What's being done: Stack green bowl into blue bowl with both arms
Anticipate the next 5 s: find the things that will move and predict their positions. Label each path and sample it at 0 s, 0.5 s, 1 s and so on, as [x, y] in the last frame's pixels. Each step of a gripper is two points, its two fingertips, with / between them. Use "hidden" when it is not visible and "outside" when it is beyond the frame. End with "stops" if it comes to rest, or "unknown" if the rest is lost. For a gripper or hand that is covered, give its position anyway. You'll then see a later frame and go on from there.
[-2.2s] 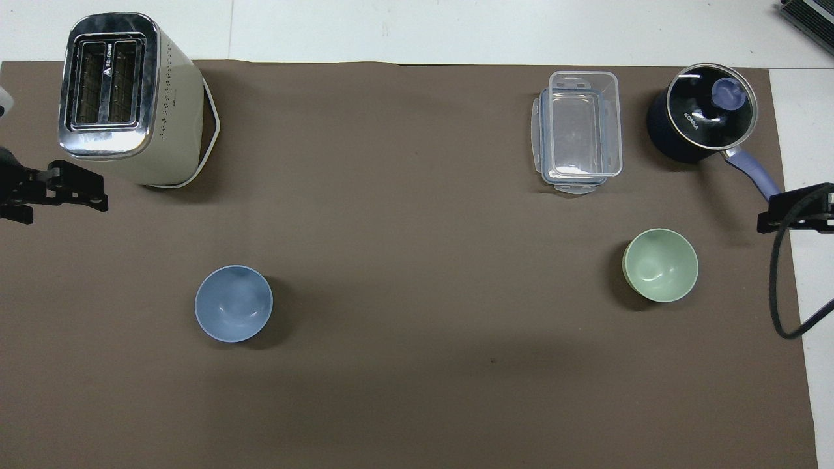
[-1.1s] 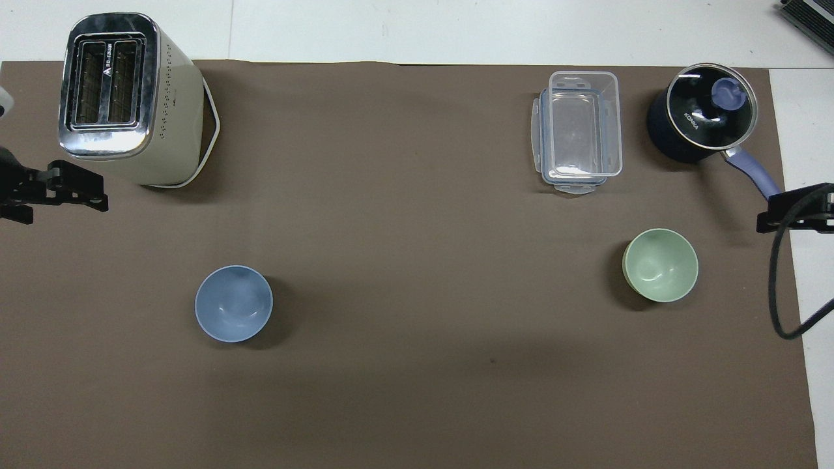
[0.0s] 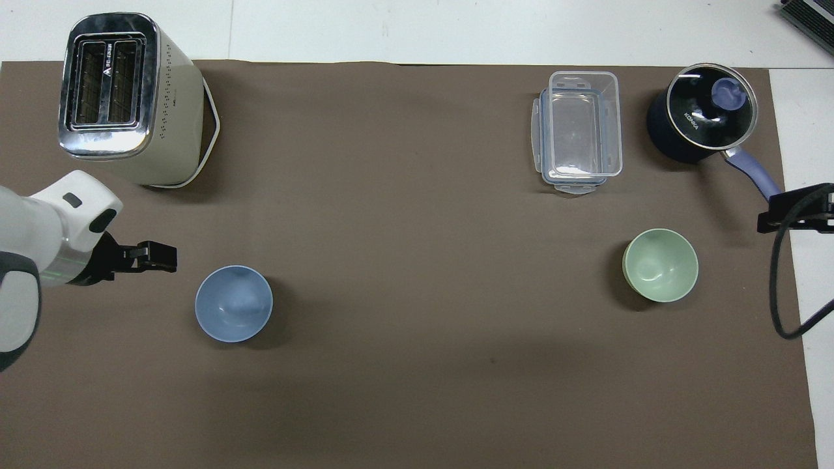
blue bowl: [233, 304] [233, 304] [233, 304] [237, 303] [250, 299] [262, 291] [318, 296] [380, 311] [399, 317] stops
robot's left gripper: [168, 262]/[109, 271] [215, 281]/[165, 288] [236, 299]/[189, 306] [237, 309]/[196, 315] [225, 310]/[222, 310] [223, 291]/[221, 291] [284, 299]/[281, 299] [358, 314]/[355, 315] [376, 316]/[360, 320] [361, 275]/[316, 289] [276, 231]/[226, 242]

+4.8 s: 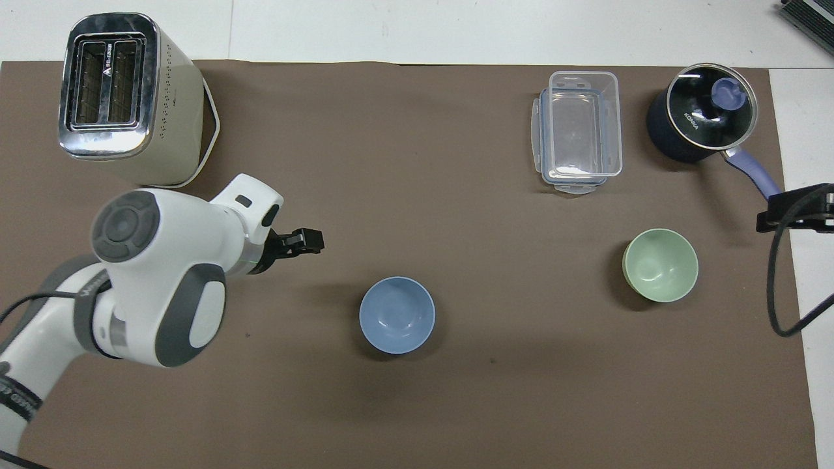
green bowl: [661, 264] [661, 264] [661, 264] [661, 264] [661, 264] [661, 264] [661, 264] [661, 264] [653, 266] [656, 264] [635, 264]
robot's left gripper: [315, 245]/[268, 258] [199, 222]/[142, 226] [115, 213]/[41, 213] [111, 211]/[36, 211] stops
robot's right gripper: outside/[764, 223] outside/[765, 218] [822, 228]/[757, 216] [777, 240]/[723, 231] [740, 250]/[692, 242] [723, 258]/[677, 253] [716, 266]/[670, 263] [698, 267]/[676, 267] [685, 267]/[682, 267] [689, 265]/[687, 265] [666, 263]/[664, 263]

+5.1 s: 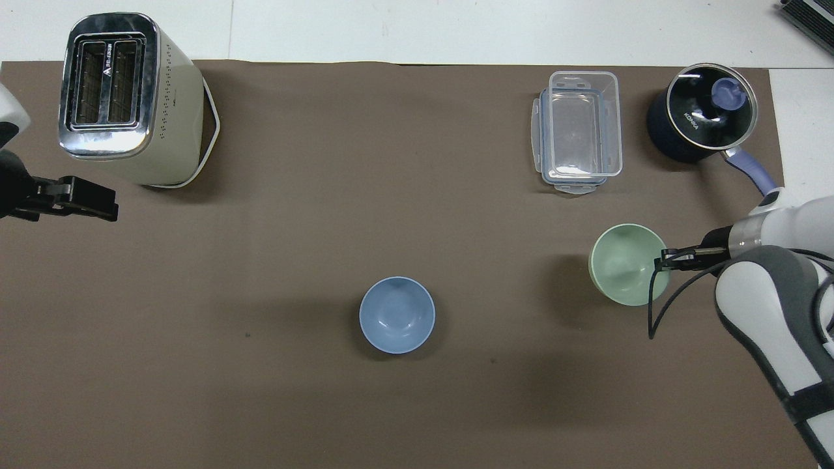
green bowl: [629, 264] [541, 275] [459, 285] [412, 308] [402, 315] stops
robot's right gripper: [658, 265]/[656, 265] [575, 276]/[573, 276] [496, 289]/[493, 289] [446, 315]/[443, 314] [442, 318]/[440, 317] [437, 320]/[434, 320] [443, 320]/[428, 319] [459, 318]/[411, 315] [496, 289]/[445, 278] [609, 236]/[557, 216] [730, 206]/[671, 183]

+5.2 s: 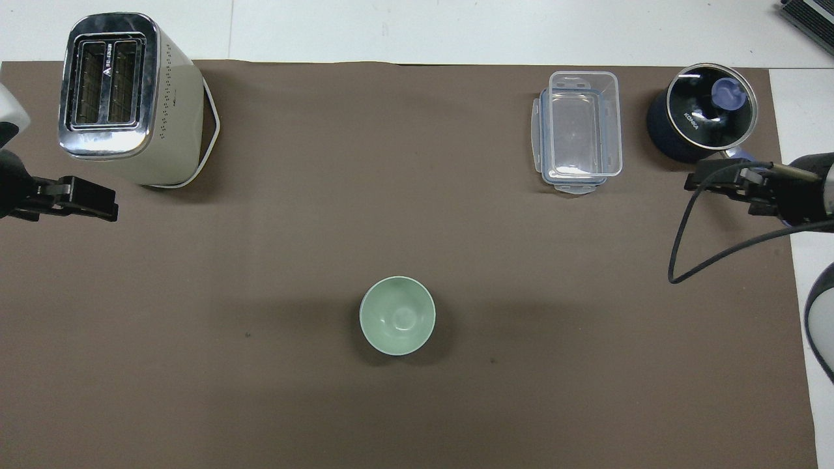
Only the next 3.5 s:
robot's right gripper: [753, 204]/[692, 182] outside/[767, 203] outside/[787, 232] outside/[788, 226] outside/[787, 226] outside/[782, 228] outside/[755, 232] outside/[756, 235]

